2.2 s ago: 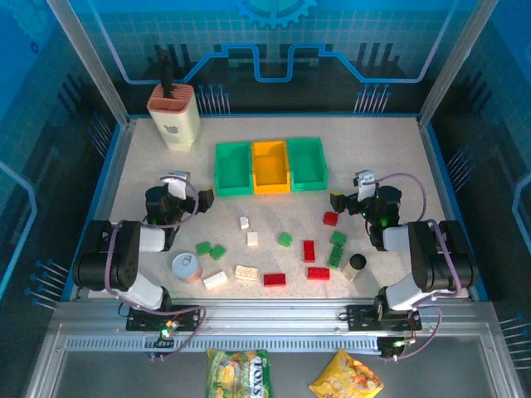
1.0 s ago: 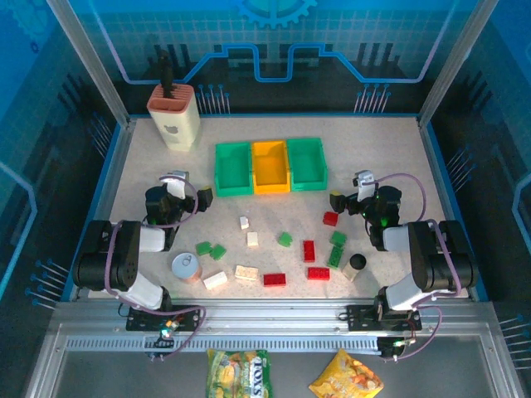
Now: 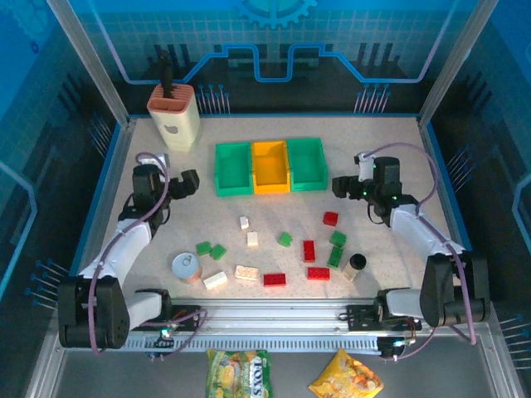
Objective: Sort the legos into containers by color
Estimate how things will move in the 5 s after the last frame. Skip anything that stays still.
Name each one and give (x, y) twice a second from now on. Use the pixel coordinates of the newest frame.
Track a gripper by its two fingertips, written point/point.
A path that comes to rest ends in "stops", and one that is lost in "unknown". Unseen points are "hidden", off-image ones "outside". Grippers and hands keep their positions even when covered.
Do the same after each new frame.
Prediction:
red square lego brick: (330, 218) (330, 218) (330, 218) (330, 218) (329, 214) (328, 209) hidden hidden (305, 168) stops
robot's left gripper: (165, 180)/(192, 174) (161, 179)/(190, 174) (166, 192)/(194, 190) (169, 192)/(197, 190) (169, 192)/(197, 190) (170, 191)/(197, 190) (172, 191)/(199, 190) (174, 193)/(201, 191) stops
robot's right gripper: (336, 181)/(360, 179) (324, 203)/(344, 204) (325, 214)/(344, 218) (322, 216)/(339, 221) (324, 218)/(336, 221) (321, 203)/(333, 205) (304, 170)/(315, 170) (299, 168)/(310, 168) (296, 165)/(309, 165) (300, 158)/(315, 158) (322, 195)/(338, 197)

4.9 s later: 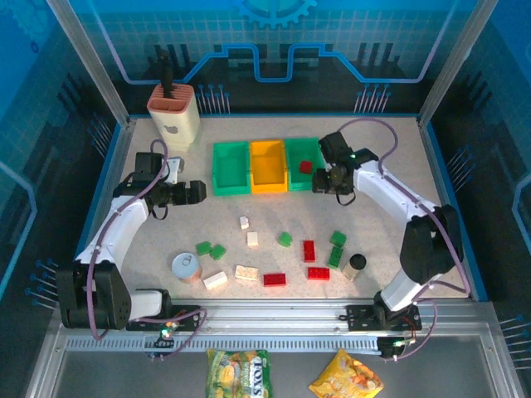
robot's right gripper: (318, 187)/(334, 188) (332, 219)/(350, 224) (329, 235)/(350, 243) (330, 237)/(345, 243) (330, 237)/(341, 240) (313, 207)/(325, 209) (291, 186)/(303, 186) (273, 175)/(284, 174) (265, 171)/(276, 171) (261, 173)/(273, 172) (259, 172)/(274, 171)

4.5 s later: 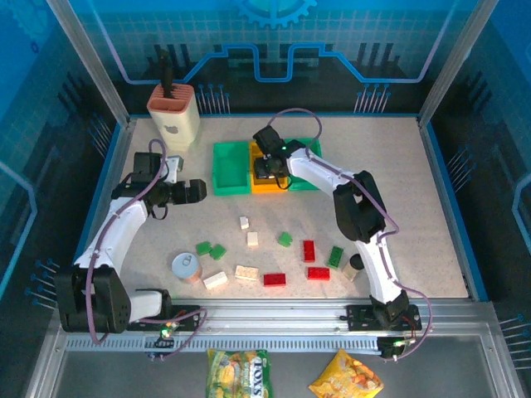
small white lego brick: (244, 222) (244, 222) (244, 222) (244, 222) (244, 222) (244, 222) (245, 222) (246, 222) (242, 203) (237, 181) (233, 163)
robot's left gripper: (177, 192)/(203, 190) (176, 192)/(202, 189) (178, 193)/(202, 188) (211, 205)/(232, 202) (230, 216)/(250, 213) (238, 223)/(252, 221) (242, 222)/(251, 221) (243, 222)/(250, 221) (239, 203)/(245, 202) (226, 176)/(232, 175) (231, 161)/(238, 160)
robot's right gripper: (261, 173)/(273, 172) (259, 172)/(274, 171) (265, 169)/(281, 167) (292, 183)/(308, 182) (305, 187)/(322, 186) (309, 190)/(326, 190) (310, 192)/(326, 192) (310, 192)/(326, 192) (313, 193)/(330, 193) (319, 192)/(336, 192) (326, 195)/(343, 195)

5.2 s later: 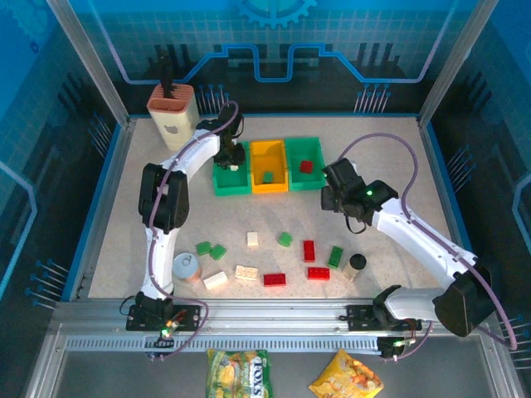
long red lego brick: (309, 251) (309, 251) (309, 251) (309, 251) (309, 251) (309, 251) (307, 252) (306, 248) (305, 228) (303, 193) (304, 164)
robot's left gripper: (231, 163)/(237, 163) (230, 168)/(238, 168) (229, 168)/(237, 167) (223, 168)/(232, 167) (210, 190)/(219, 189) (202, 201)/(212, 199) (203, 206)/(213, 204) (204, 205)/(214, 203) (205, 217)/(215, 215) (207, 233)/(217, 231) (208, 238)/(218, 236)
robot's right gripper: (329, 197)/(346, 197) (330, 200)/(347, 200) (329, 201)/(346, 201) (323, 208)/(340, 207) (311, 228)/(328, 226) (302, 243)/(318, 242) (301, 252)/(312, 251) (303, 250)/(312, 249) (301, 231)/(309, 230) (299, 194)/(308, 194) (299, 165)/(308, 165)

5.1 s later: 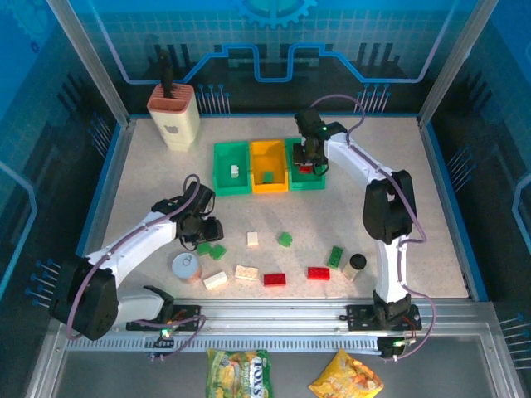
green square lego brick: (203, 248) (203, 248) (203, 248) (203, 248) (203, 248) (203, 248) (204, 246) (209, 234) (213, 222) (226, 201) (246, 176)
robot's left gripper: (208, 238)/(218, 236) (208, 239)/(219, 237) (205, 240)/(216, 238) (197, 242)/(210, 240) (192, 245)/(209, 242) (193, 246)/(213, 241) (197, 248)/(214, 243) (199, 247)/(211, 244) (205, 230)/(217, 227) (222, 200)/(234, 198) (246, 172)/(258, 170)
robot's right gripper: (299, 163)/(307, 163) (296, 158)/(304, 159) (293, 156)/(303, 157) (295, 152)/(306, 154) (303, 147)/(315, 149) (314, 150)/(326, 151) (318, 158)/(330, 160) (320, 161)/(333, 162) (327, 165)/(340, 165) (336, 180)/(350, 180) (343, 188)/(357, 189)

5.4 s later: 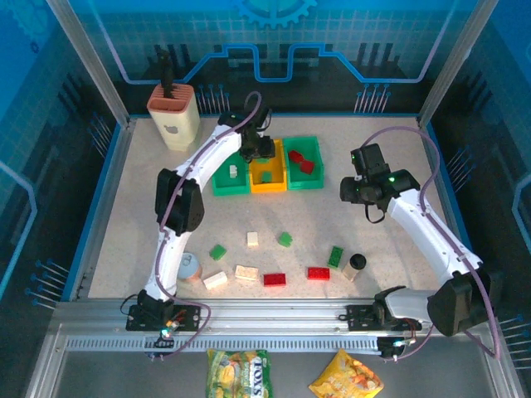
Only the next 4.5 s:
green square lego brick: (261, 157) (265, 162) (267, 167) (266, 169) hidden hidden hidden hidden (266, 169) (266, 169)
robot's left gripper: (257, 156)/(269, 156) (261, 161)/(272, 160) (261, 163)/(274, 163) (261, 164)/(274, 163) (265, 167)/(279, 167) (278, 183)/(290, 192) (288, 209)/(289, 227) (290, 224)/(283, 245) (291, 231)/(283, 250) (289, 233)/(284, 247)
robot's right gripper: (347, 191)/(361, 192) (349, 193)/(363, 194) (349, 194)/(363, 195) (349, 195)/(363, 195) (349, 204)/(363, 205) stops

